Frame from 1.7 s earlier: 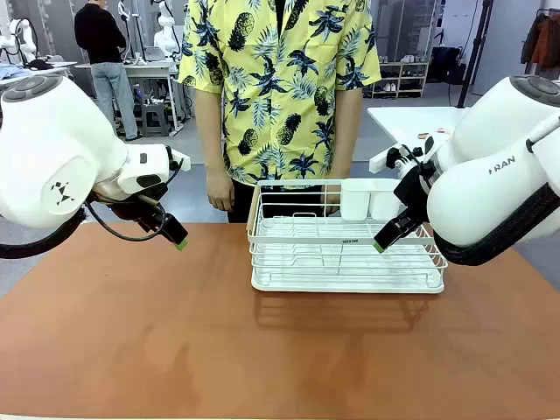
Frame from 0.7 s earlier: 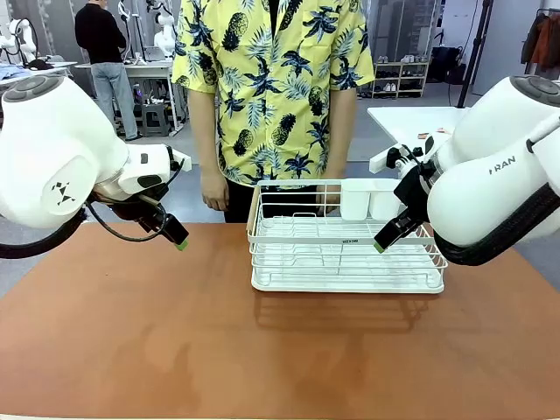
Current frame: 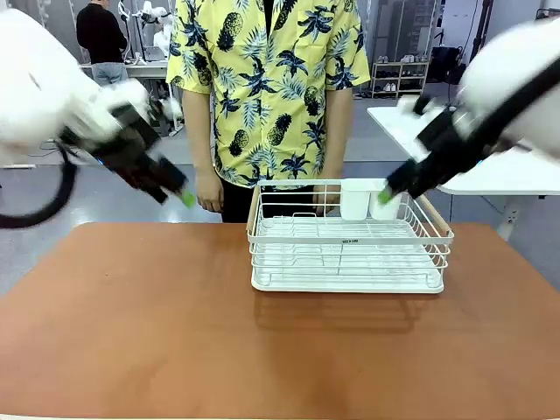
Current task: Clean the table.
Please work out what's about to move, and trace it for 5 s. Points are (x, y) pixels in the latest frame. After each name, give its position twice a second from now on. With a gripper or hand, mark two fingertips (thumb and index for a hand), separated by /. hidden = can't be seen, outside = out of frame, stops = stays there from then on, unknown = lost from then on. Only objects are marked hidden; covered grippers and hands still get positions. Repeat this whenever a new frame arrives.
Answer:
pink-handled lint roller: hidden hidden (442, 135) (442, 135) (442, 135) (442, 134) (442, 134) (450, 120) (398, 121) (324, 128) (295, 125)
hand on the left: (222, 204)/(219, 212) (222, 205)/(219, 213) (224, 209)/(220, 217) (234, 216)/(230, 226) (259, 210)/(253, 220) (283, 198)/(277, 207) (306, 187)/(300, 195) (299, 184)/(293, 192) (292, 162)/(286, 170) (287, 132)/(285, 141) (282, 117)/(283, 128)
hand on the right: (314, 206)/(317, 215) (313, 205)/(316, 215) (312, 201)/(316, 211) (313, 182)/(318, 189) (335, 166)/(342, 173) (371, 152)/(381, 157) (407, 137)/(421, 141) (435, 120)/(444, 125) (401, 114)/(403, 123) (334, 113)/(337, 123) (301, 113)/(301, 124)
robot's left gripper: (189, 205)/(164, 201) outside outside outside stops
robot's right gripper: (412, 195)/(384, 198) (549, 159)/(554, 123) outside outside stops

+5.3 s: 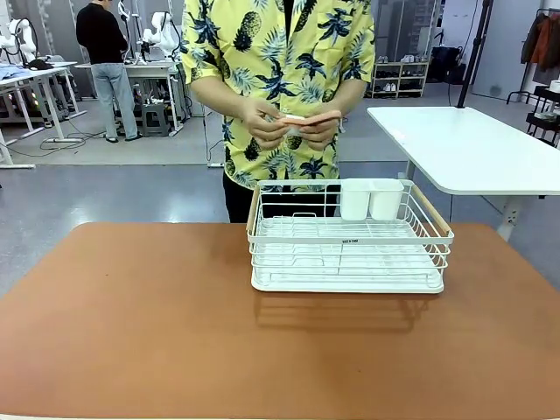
pink-handled lint roller: (304, 121) (394, 137) (453, 156) (448, 159) (441, 160) (435, 160) (434, 162) (433, 163) stops
hand on the left: (285, 116)/(289, 128) (264, 156)/(270, 168) (238, 197)/(235, 206) (247, 202)/(247, 211) (244, 202)/(243, 211) (242, 202)/(239, 212) (240, 204)/(238, 213) stops
hand on the right: (308, 115)/(300, 129) (400, 130)/(390, 144) (460, 145)/(449, 163) (455, 147)/(443, 166) (449, 148)/(437, 167) (443, 149)/(432, 167) (441, 150)/(430, 169) (439, 151)/(428, 170) stops
robot's right gripper: outside outside outside outside outside outside (524, 165)/(506, 111) (478, 185)/(459, 137) (468, 186)/(451, 141) (455, 176)/(447, 154) (454, 167)/(453, 163)

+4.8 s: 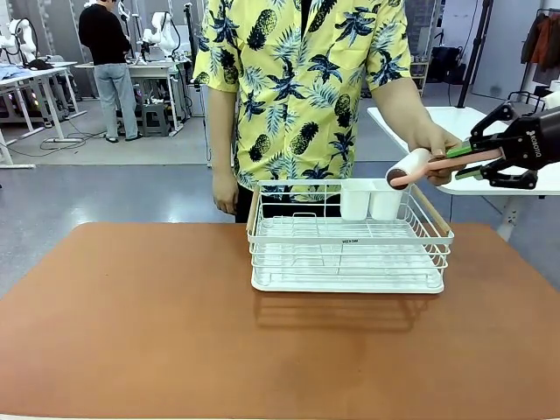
white wire dish rack: (348, 238) (348, 238) (348, 238) (348, 238) (348, 238) (347, 234) (315, 202) (282, 171) (248, 151) (241, 151) (252, 141)
pink-handled lint roller: (431, 165) (437, 168) (440, 168) (440, 168) (440, 168) (440, 168) (440, 168) (440, 168) (440, 168) (444, 177) (426, 198)
hand on the left: (236, 206)/(235, 215) (236, 206)/(235, 215) (237, 206)/(235, 215) (240, 209)/(240, 219) (250, 208)/(247, 225) (265, 215)/(249, 236) (242, 184)/(229, 204) (220, 155)/(210, 174) (199, 141)/(193, 158) (193, 142)/(186, 158) (203, 134)/(195, 151)
hand on the right: (437, 154)/(426, 171) (441, 155)/(433, 175) (443, 186)/(438, 202) (418, 193)/(419, 206) (420, 202)/(431, 218) (414, 216)/(431, 235) (387, 189)/(402, 213) (360, 165)/(372, 190) (336, 151)/(338, 174) (319, 148)/(321, 170) (327, 143)/(328, 163)
robot's right gripper: (453, 169)/(450, 161) (457, 166)/(455, 161) (461, 168)/(457, 157) (460, 169)/(457, 158) (460, 169)/(456, 158) (460, 169)/(456, 158) (460, 169)/(456, 158) (460, 169)/(456, 158) (460, 169)/(456, 158) (465, 171)/(459, 161) (443, 182)/(435, 177)

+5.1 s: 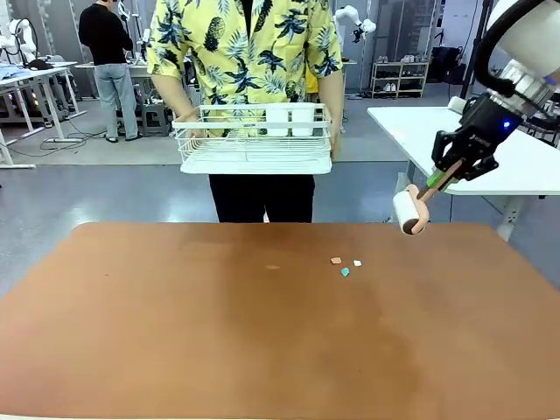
white wire dish rack: (255, 139) (277, 141) (284, 144) (283, 146) (279, 146) (277, 146) (278, 146) (279, 147) (280, 148) (282, 148) (283, 155)
pink-handled lint roller: (421, 202) (421, 202) (412, 218) (398, 242) (390, 251) (350, 251) (295, 244) (337, 212) (435, 198) (487, 198) (486, 198)
blue paper scrap: (345, 272) (345, 272) (345, 272) (345, 272) (345, 272) (345, 272) hidden (326, 197) hidden hidden hidden
hand on the left: (206, 132)/(198, 149) (221, 136)/(214, 153) (227, 139)/(219, 156) (226, 142)/(217, 157) (223, 141)/(214, 157) (220, 140)/(213, 157) (221, 141)/(213, 158) (222, 142)/(214, 159) (223, 143)/(215, 159) (225, 143)/(217, 160) (226, 146)/(218, 162)
hand on the right: (330, 142)/(331, 161) (348, 140)/(351, 158) (353, 141)/(359, 159) (349, 144)/(356, 162) (346, 144)/(352, 163) (344, 144)/(350, 163) (344, 145)/(351, 163) (345, 145)/(352, 163) (347, 145)/(354, 164) (349, 146)/(356, 164) (351, 151)/(358, 169)
robot's right gripper: (439, 188)/(431, 184) (439, 188)/(432, 184) (428, 212)/(421, 208) (416, 231)/(410, 226) (413, 244)/(408, 238) (370, 245)/(365, 240) (305, 246)/(300, 240) (328, 224)/(322, 219) (476, 175)/(467, 172) (512, 183)/(502, 181) (510, 179)/(501, 177)

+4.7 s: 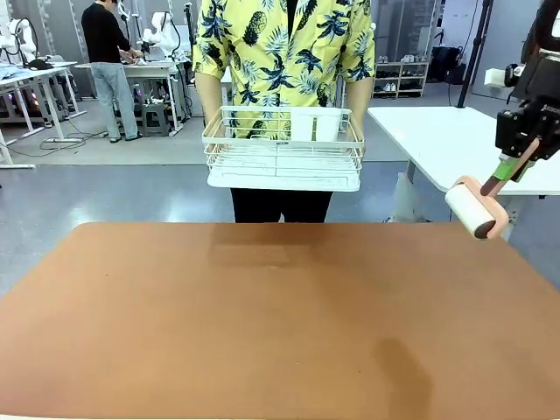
white wire dish rack: (283, 149) (283, 158) (282, 173) (280, 205) (278, 231) (279, 235) (280, 239) stops
pink-handled lint roller: (486, 198) (486, 198) (486, 198) (486, 198) (486, 198) (486, 198) (486, 198) (486, 198) (486, 198) (486, 198) (474, 198)
hand on the left: (226, 144)/(218, 160) (227, 147)/(218, 164) (225, 156)/(216, 174) (211, 188)/(202, 206) (202, 213)/(194, 230) (212, 207)/(206, 220) (221, 201)/(217, 209) (226, 199)/(222, 207) (229, 197)/(225, 206) stops
hand on the right: (350, 146)/(357, 165) (352, 154)/(359, 173) (354, 166)/(362, 184) (357, 191)/(368, 210) (357, 210)/(369, 228) (350, 201)/(357, 216) (342, 193)/(345, 204) (335, 190)/(338, 201) (328, 189)/(331, 200) (322, 188)/(325, 200) (322, 189)/(325, 201)
robot's right gripper: (511, 180)/(501, 178) (511, 179)/(501, 177) (511, 179)/(501, 177) (511, 179)/(501, 177) (511, 179)/(501, 177) (511, 179)/(501, 177) (511, 179)/(501, 177) (511, 179)/(501, 177) (510, 179)/(501, 177) (510, 179)/(501, 177) (496, 173)/(484, 168)

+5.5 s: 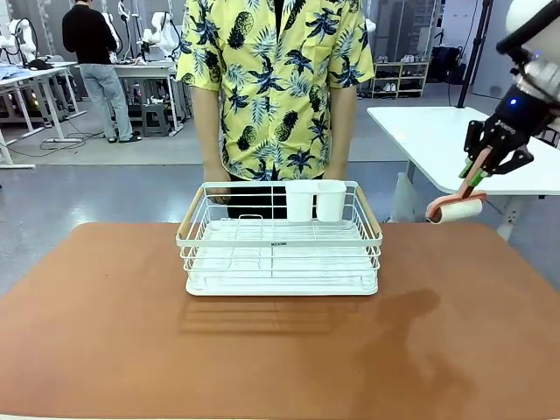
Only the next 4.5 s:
pink-handled lint roller: (460, 199) (451, 223) (444, 241) (440, 247) (441, 252) (444, 262) stops
hand on the left: (229, 196)/(226, 205) (231, 197)/(228, 205) (233, 198)/(230, 206) (234, 199)/(230, 208) (233, 201)/(230, 209) (232, 202)/(228, 210) (230, 203)/(226, 211) (229, 203)/(225, 212) (229, 203)/(226, 211) (241, 199)/(238, 207)
hand on the right: (324, 191)/(327, 202) (325, 191)/(329, 203) (327, 192)/(330, 204) (328, 193)/(332, 205) (328, 194)/(332, 205) (327, 194)/(331, 206) (326, 195)/(329, 206) (324, 195)/(328, 207) (325, 195)/(328, 207) (336, 198)/(339, 210)
robot's right gripper: (470, 185)/(464, 179) (460, 212)/(455, 205) (452, 232)/(448, 225) (449, 240)/(445, 230) (462, 262)/(451, 242) (492, 268)/(465, 236) (497, 260)/(470, 229) stops

